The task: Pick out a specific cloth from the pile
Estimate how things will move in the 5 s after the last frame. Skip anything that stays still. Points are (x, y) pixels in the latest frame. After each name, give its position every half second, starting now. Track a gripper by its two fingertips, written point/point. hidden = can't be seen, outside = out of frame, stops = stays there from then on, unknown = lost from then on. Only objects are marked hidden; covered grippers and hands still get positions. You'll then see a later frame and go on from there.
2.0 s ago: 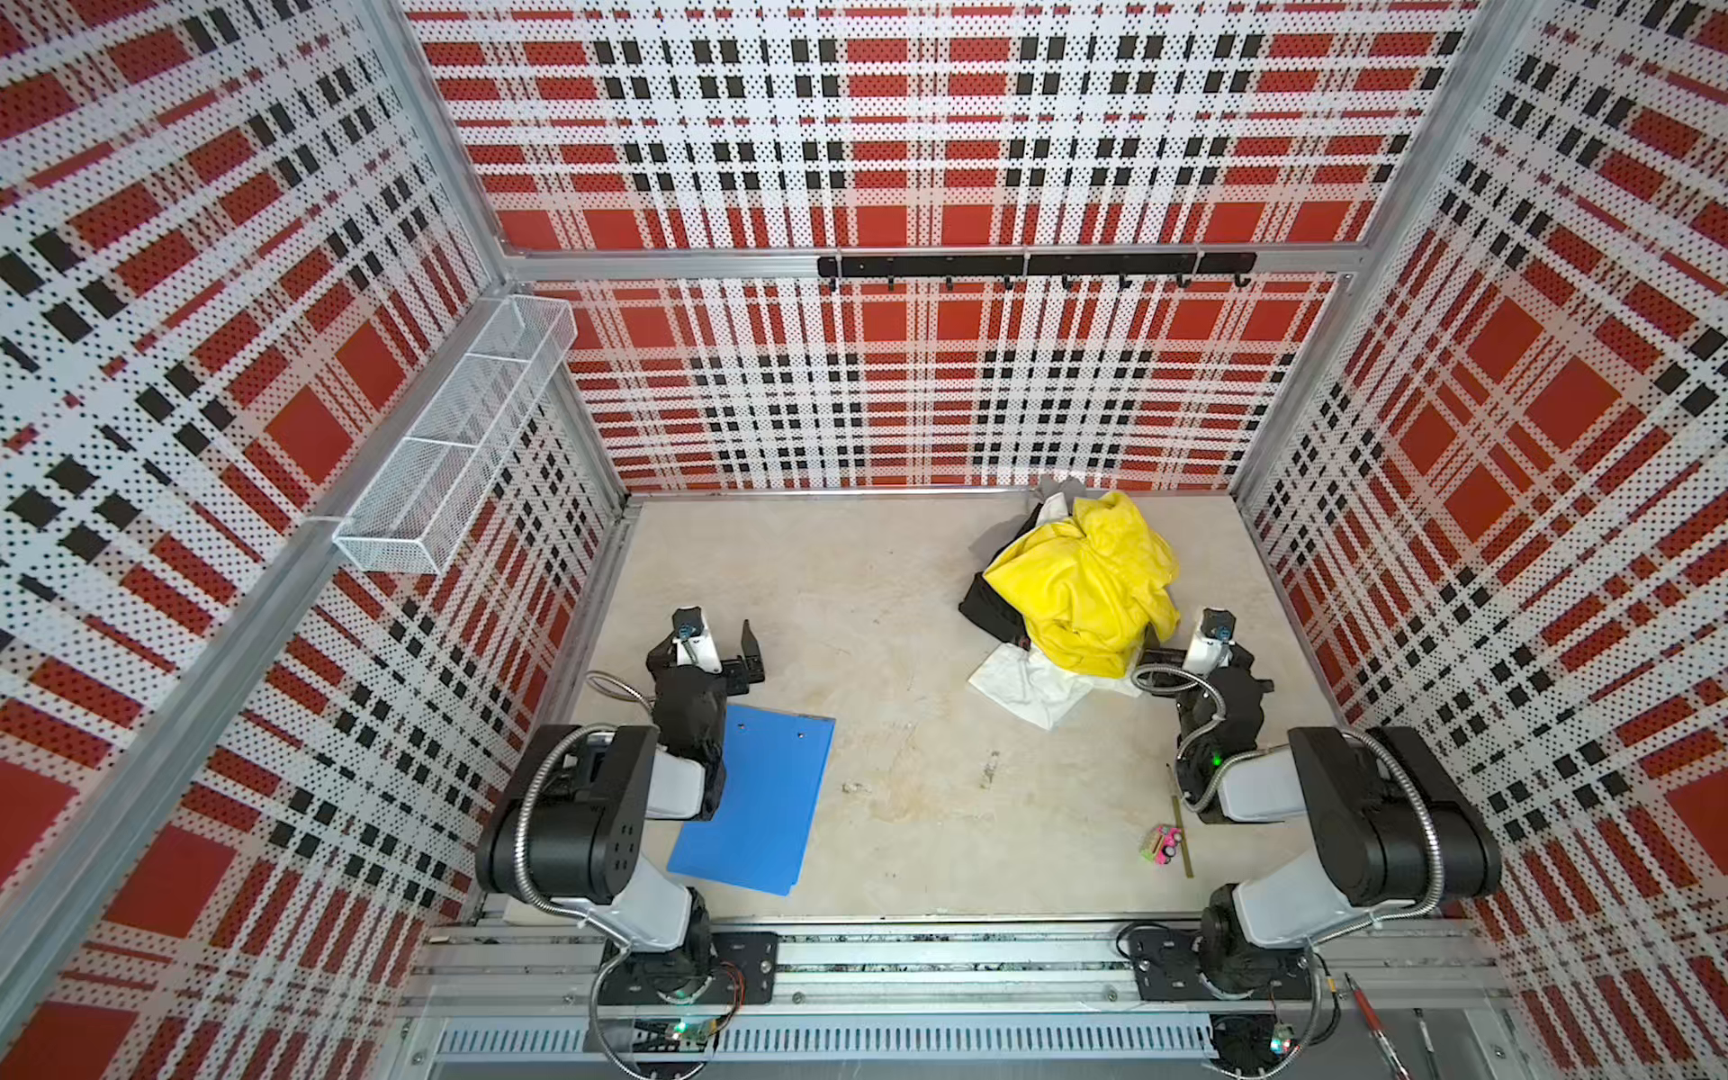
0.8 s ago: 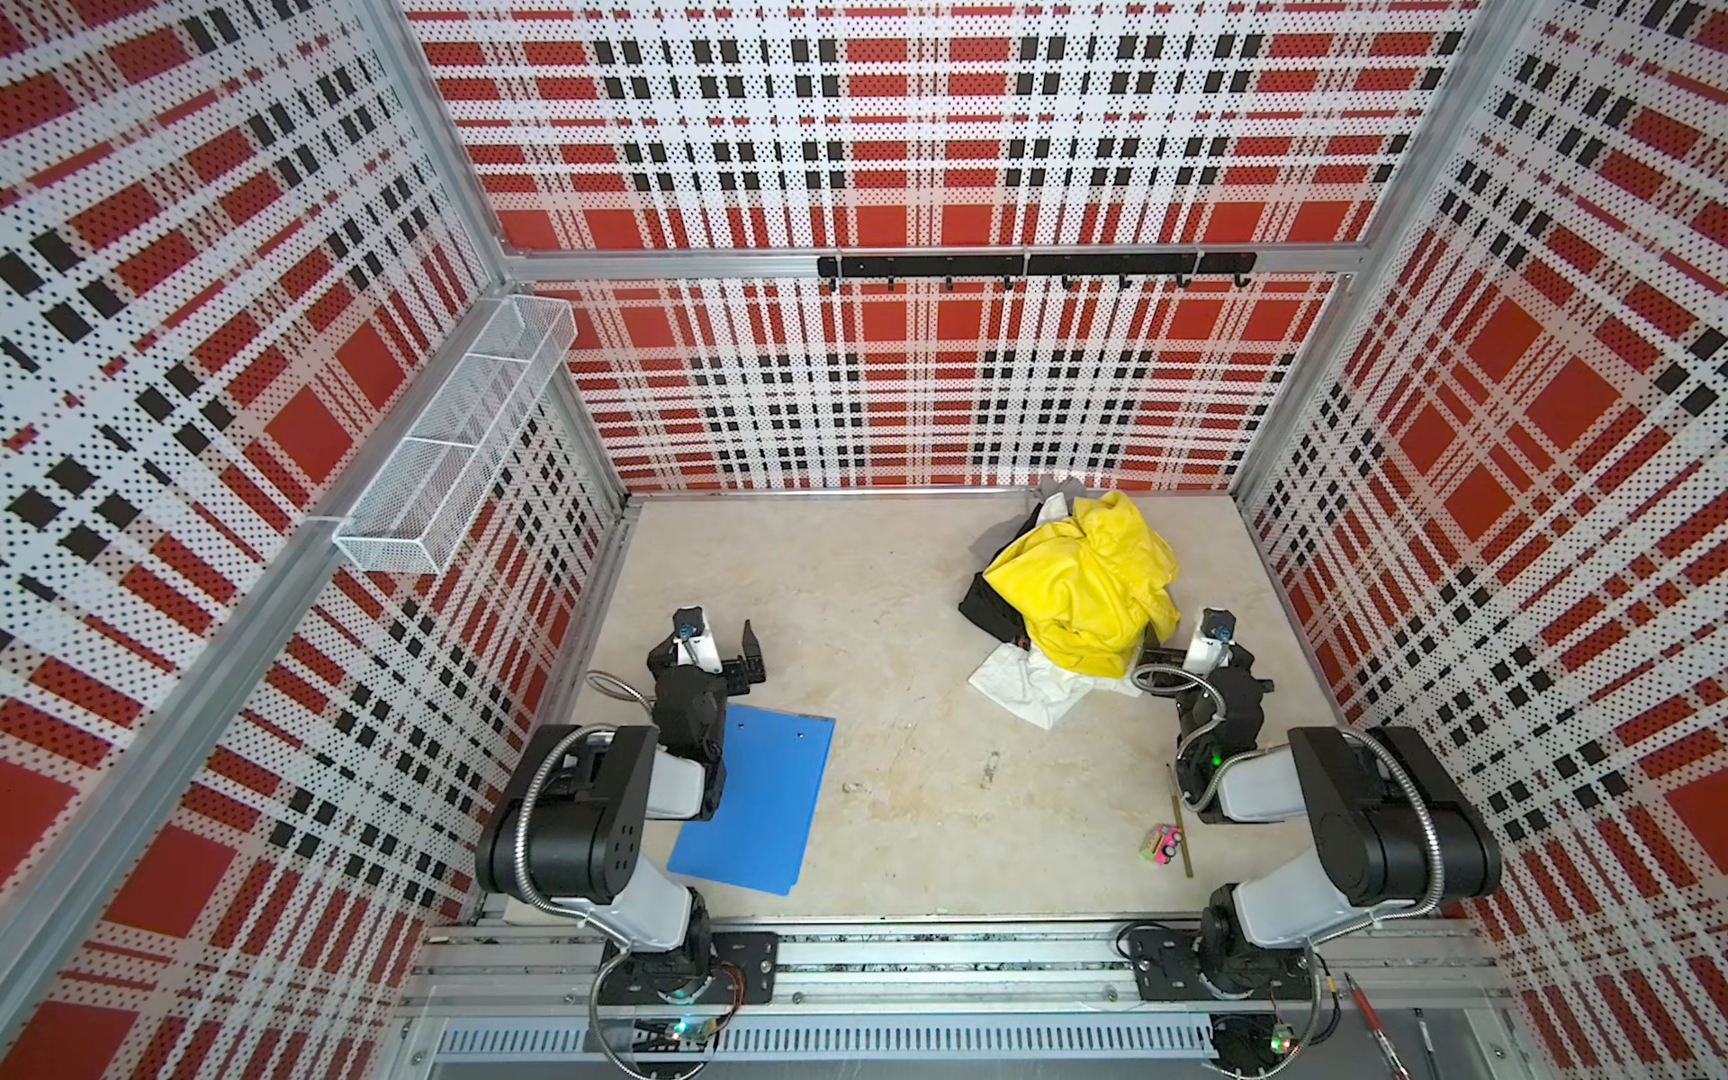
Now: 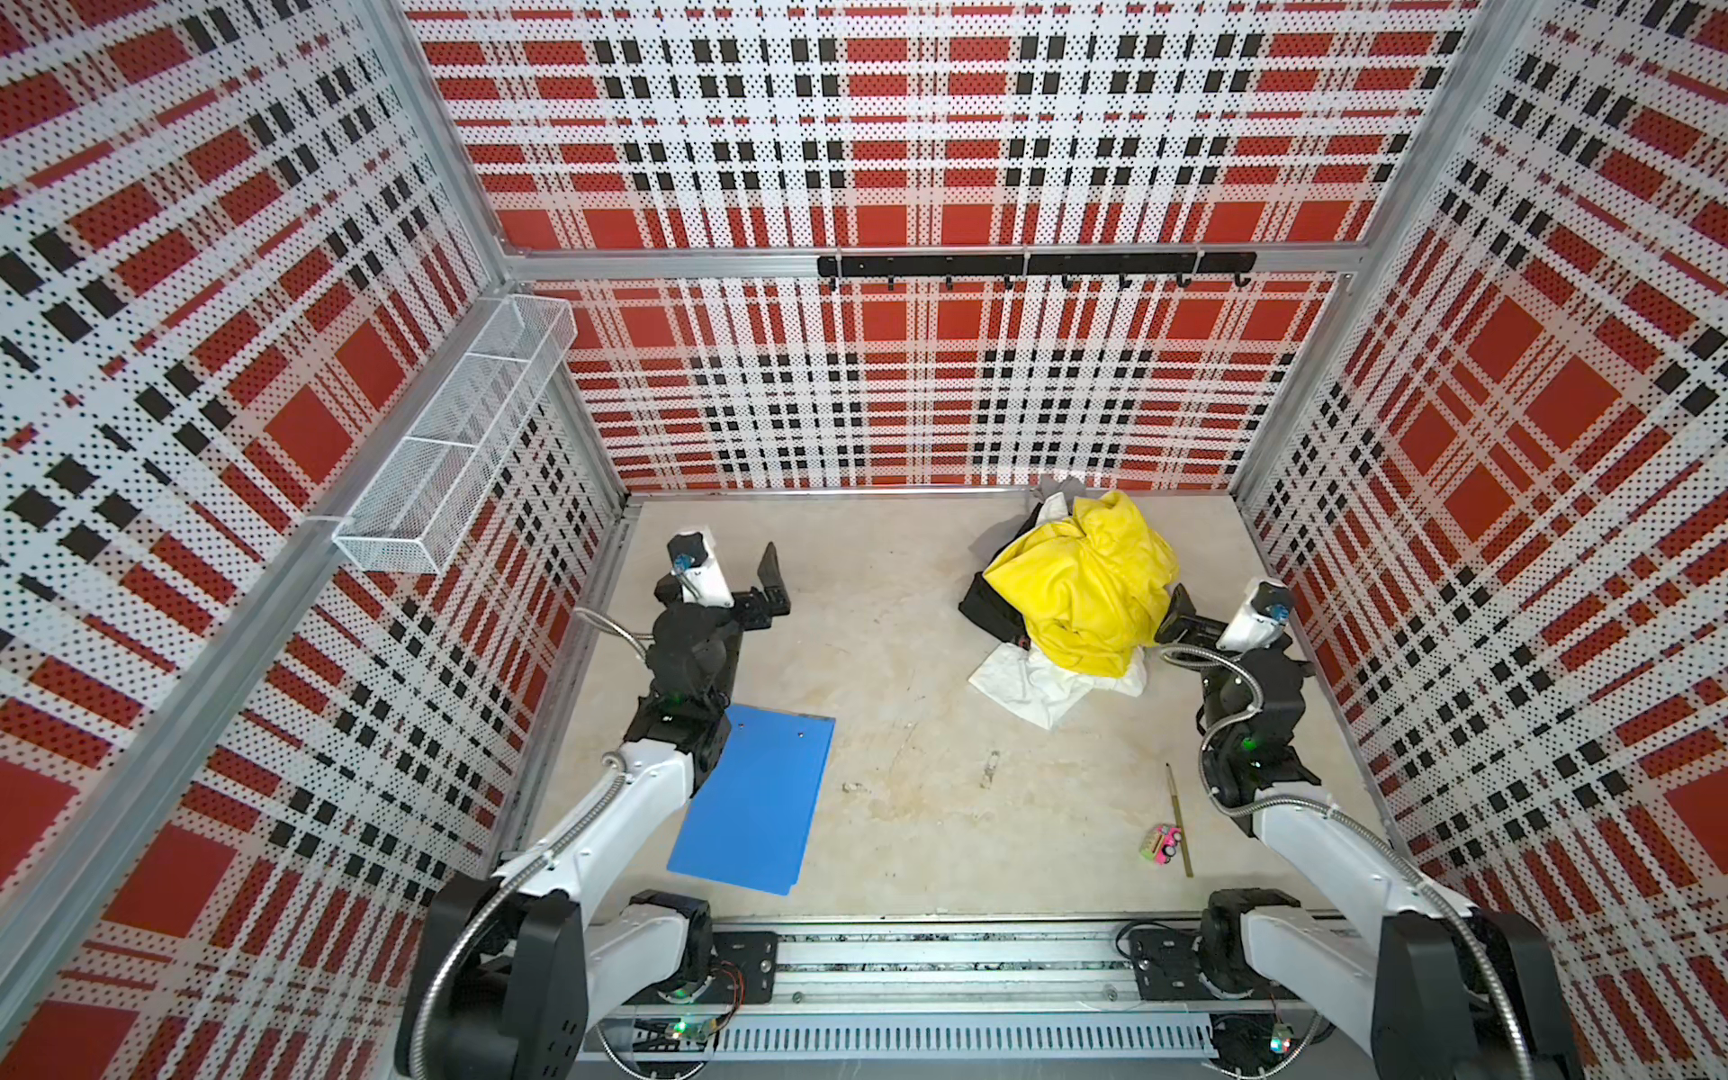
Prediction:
black shirt with red print: (1015, 586) (1015, 586) (1015, 586) (1015, 581) (1018, 573) (1020, 552) (1042, 556) stops
yellow cloth: (1088, 580) (1088, 580) (1091, 580) (1098, 573) (1101, 570) (1086, 582) (1109, 605) (1126, 614) stops
white cloth: (1048, 667) (1048, 667) (1048, 667) (1045, 662) (1045, 659) (1012, 651) (999, 643) stops
left gripper: (686, 551)/(772, 543) (787, 528)/(853, 535) (801, 562)/(856, 577) stops
right gripper: (1180, 586)/(1253, 605) (1058, 568)/(1116, 564) (997, 577)/(1036, 559) (983, 565)/(1011, 544) (995, 559)/(1012, 545) (1039, 524)/(1053, 515) (1091, 579)/(1103, 567) (1132, 583)/(1163, 572) (1126, 557)/(1177, 548) (1097, 553)/(1149, 543) (1068, 540)/(1111, 529)

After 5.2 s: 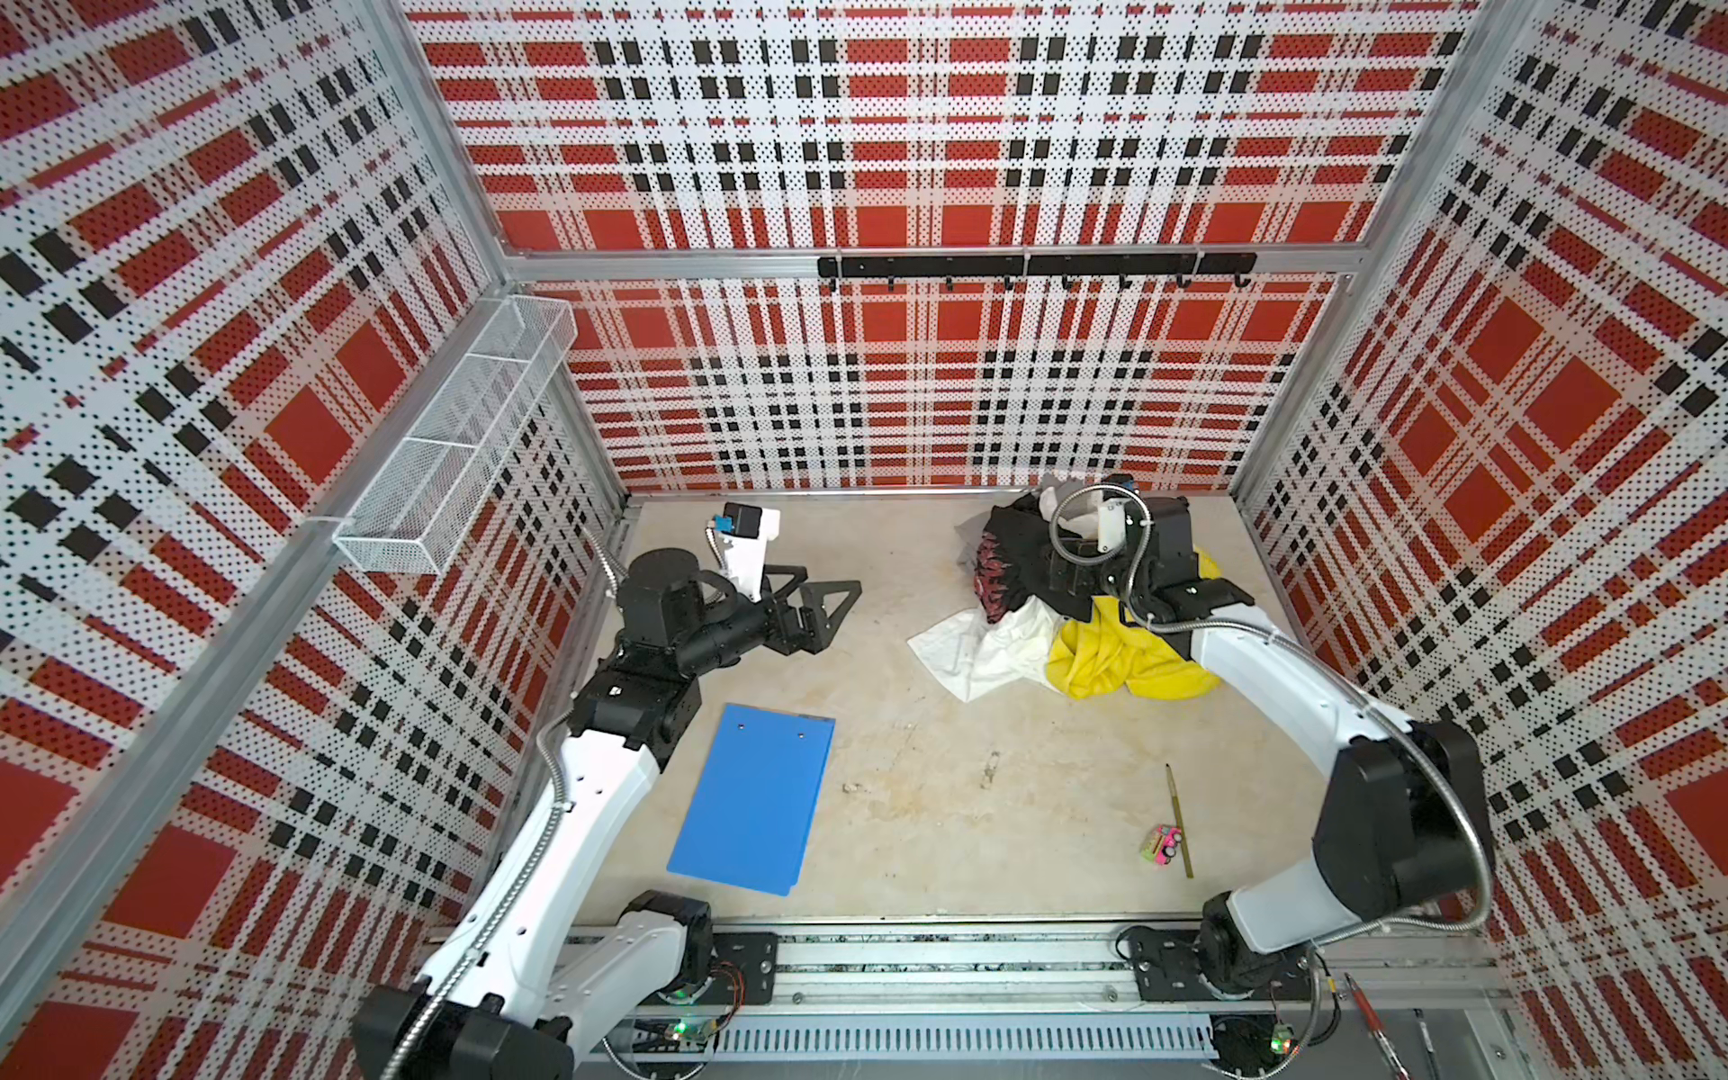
black shirt with red print: (1034, 559) (1029, 559) (1032, 554) (1046, 540) (1062, 520) (1088, 504) (1118, 493) (1158, 473) (1195, 449) (1210, 432) (1128, 433)
right gripper: (1053, 532)/(1091, 521) (1015, 535)/(1042, 518) (1036, 511)/(1049, 502) (1067, 476)/(1081, 470) (1111, 436)/(1124, 431) (1151, 404)/(1165, 399) (1192, 363)/(1206, 360) (1264, 302)/(1279, 299) (1340, 224)/(1356, 222) (1371, 124)/(1388, 121) (1236, 112)/(1253, 107)

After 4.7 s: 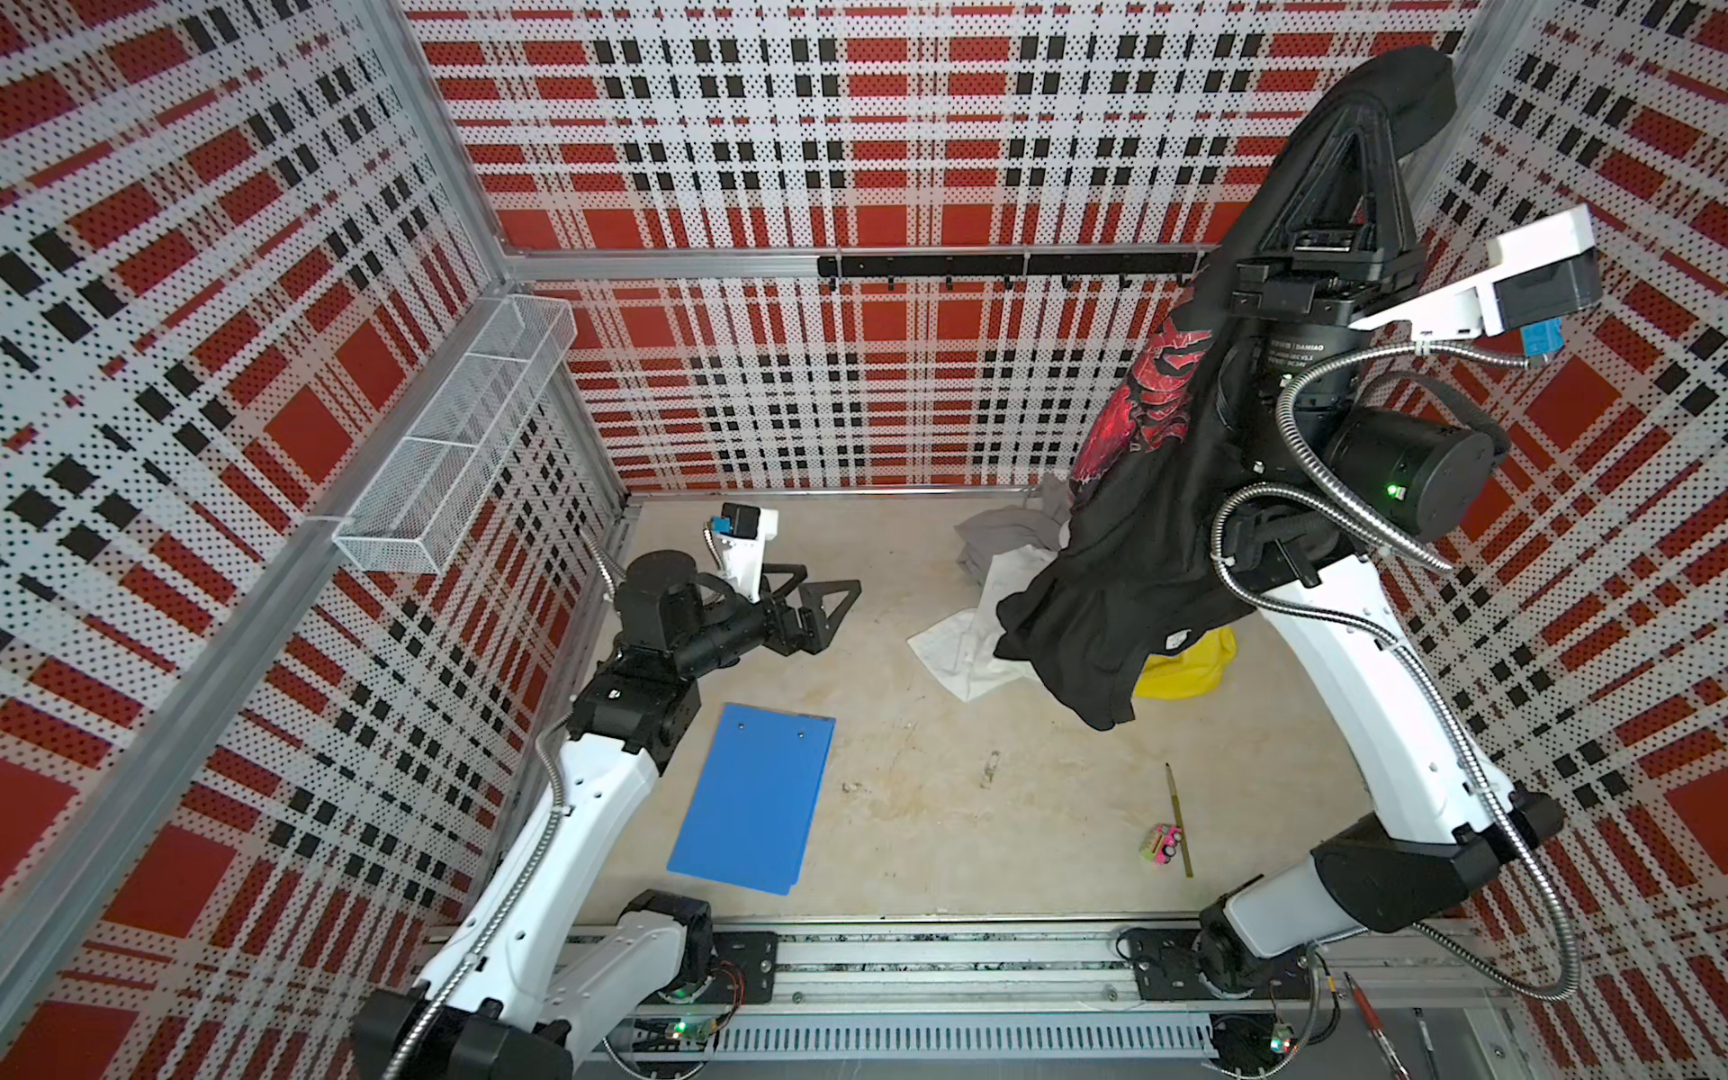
black shirt with red print: (1199, 429) (1093, 435) (959, 443) (888, 537) (875, 576) (879, 608) (877, 636) (877, 650) (880, 640) stops
white cloth: (1004, 618) (1007, 618) (1011, 614) (1014, 613) (1017, 613) stops
left gripper: (807, 567)/(861, 583) (805, 567)/(859, 583) (800, 565)/(854, 581) (795, 564)/(845, 580) (794, 562)/(842, 578) (794, 562)/(842, 578) (792, 565)/(842, 578) (789, 567)/(842, 578) (782, 567)/(836, 576) (804, 578)/(852, 584) (886, 626)/(902, 648)
right gripper: (1366, 97)/(1385, 94) (1172, 119)/(1188, 113) (1014, 170)/(1028, 165) (901, 301)/(912, 293) (873, 370)/(883, 362) (894, 471)/(905, 463) (894, 556)/(905, 546) (871, 621)/(882, 608) (853, 597)/(866, 586) (868, 602)/(894, 582) (969, 624)/(1021, 607)

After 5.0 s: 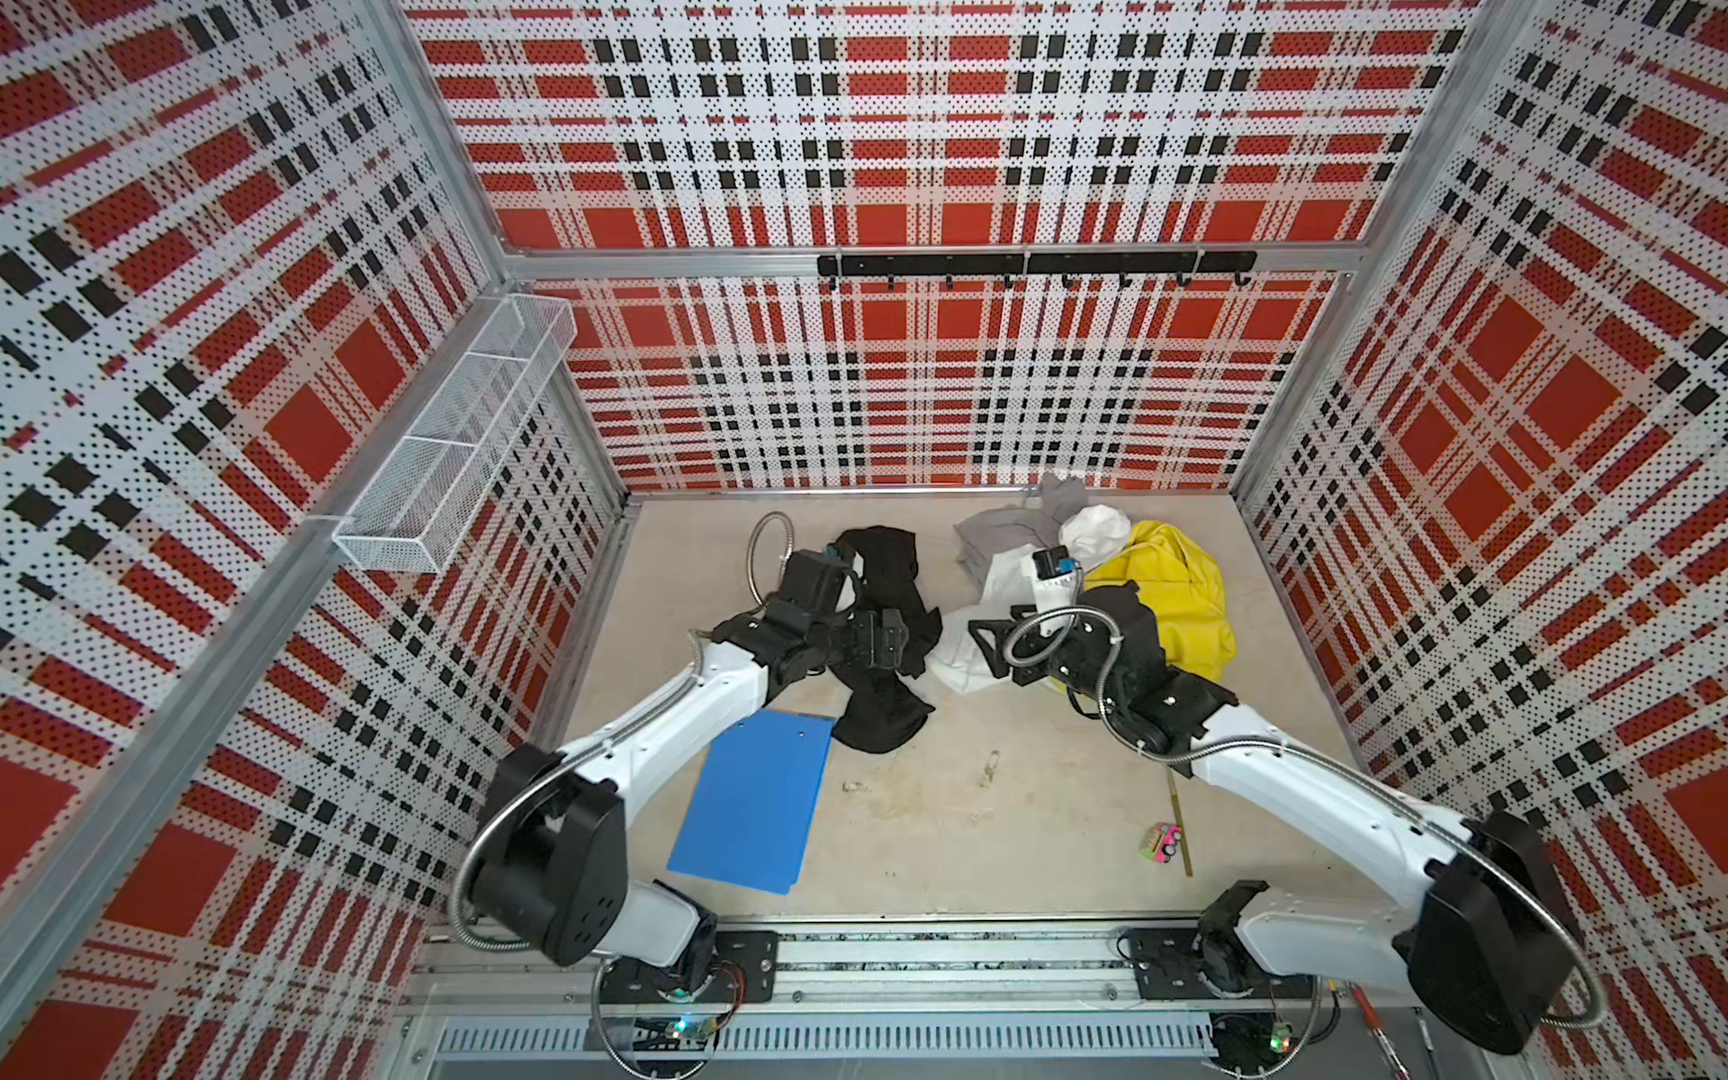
black shirt with red print: (880, 632) (880, 632) (880, 626) (835, 610) (783, 574) (764, 572) (755, 591) (756, 591) (756, 594) (756, 591) (753, 579)
left gripper: (886, 626)/(902, 648) (890, 635)/(902, 659) (888, 637)/(894, 651) (846, 590)/(852, 602) (789, 529)/(795, 540) (757, 537)/(762, 548) (739, 574)/(744, 585) (735, 580)/(751, 590) (779, 608)/(808, 609) (813, 635)/(838, 628) (805, 599)/(827, 594)
right gripper: (969, 624)/(1021, 607) (991, 630)/(1046, 612) (1002, 626)/(1058, 610) (1008, 625)/(1066, 610) (1016, 624)/(1073, 610) (1018, 625)/(1075, 612) (1018, 629)/(1075, 613) stops

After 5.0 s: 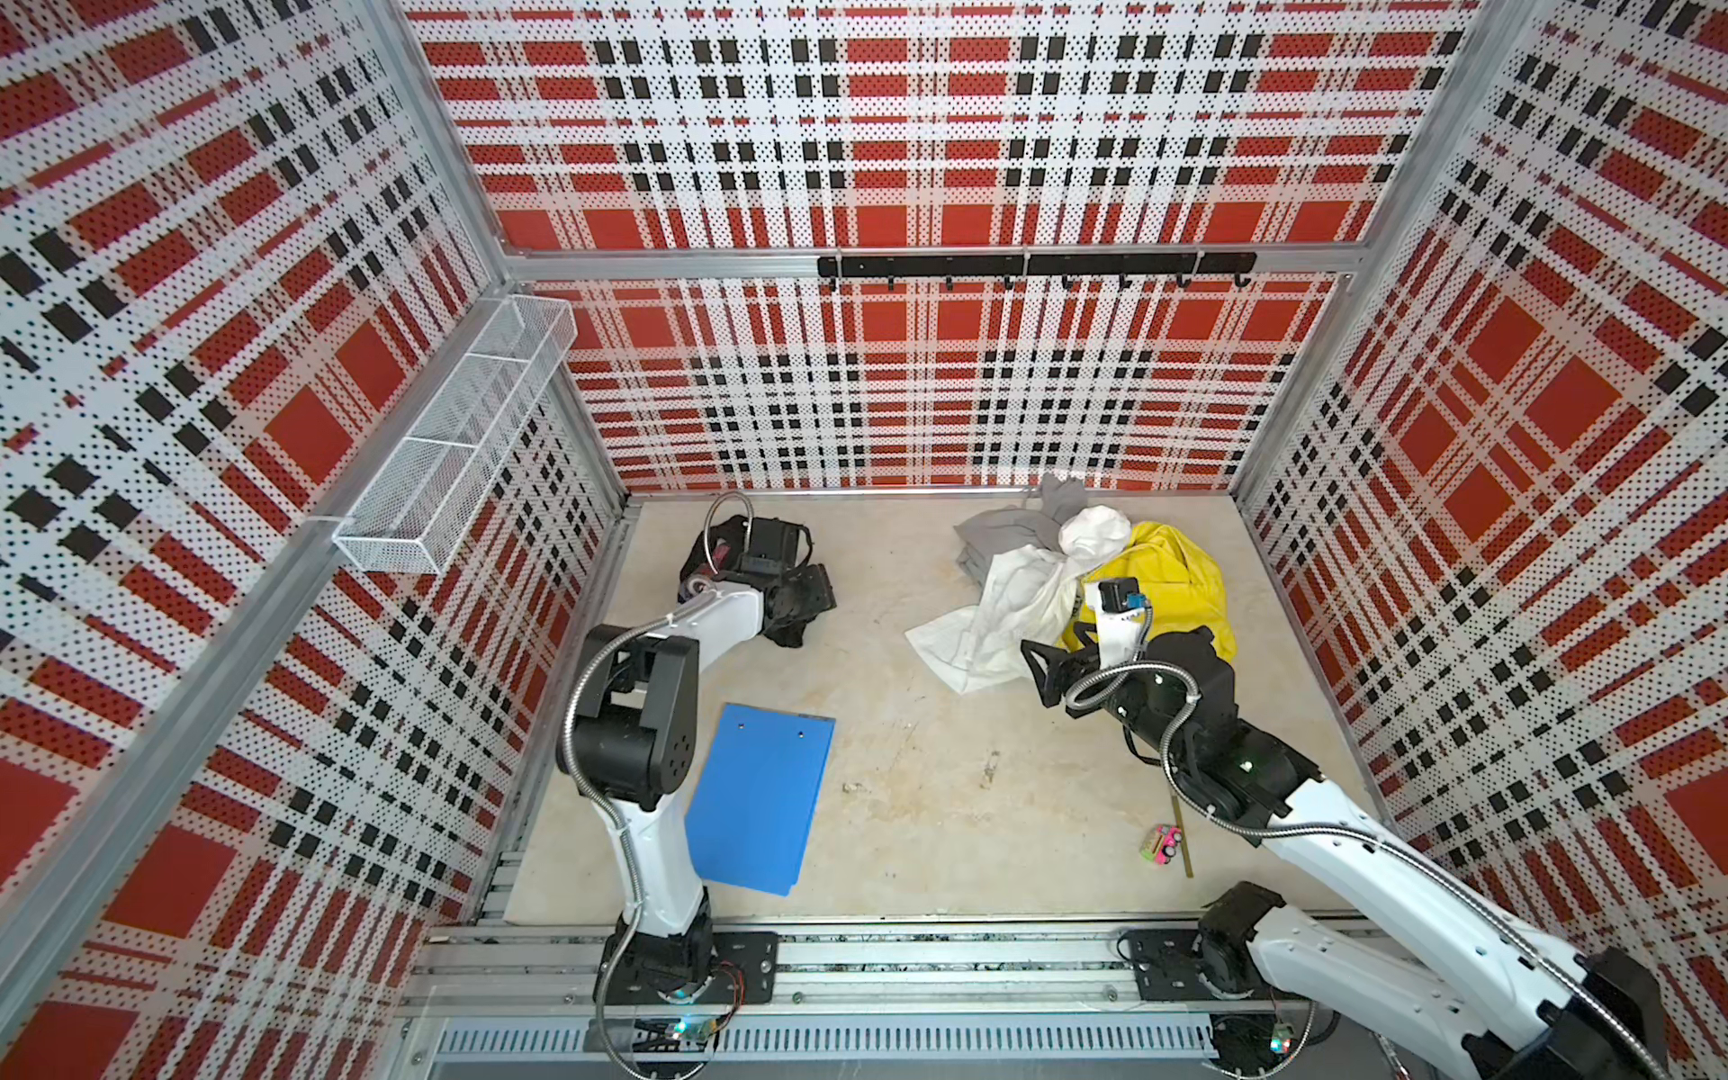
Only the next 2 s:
left gripper: (805, 597)/(826, 591) (784, 575)/(835, 572) (707, 618)/(773, 613) (687, 633)/(762, 628) (679, 637)/(759, 629)
right gripper: (1021, 643)/(1080, 624) (1098, 636)/(1163, 633) (1173, 659)/(1240, 668) (1166, 640)/(1243, 656) (1150, 626)/(1230, 642)

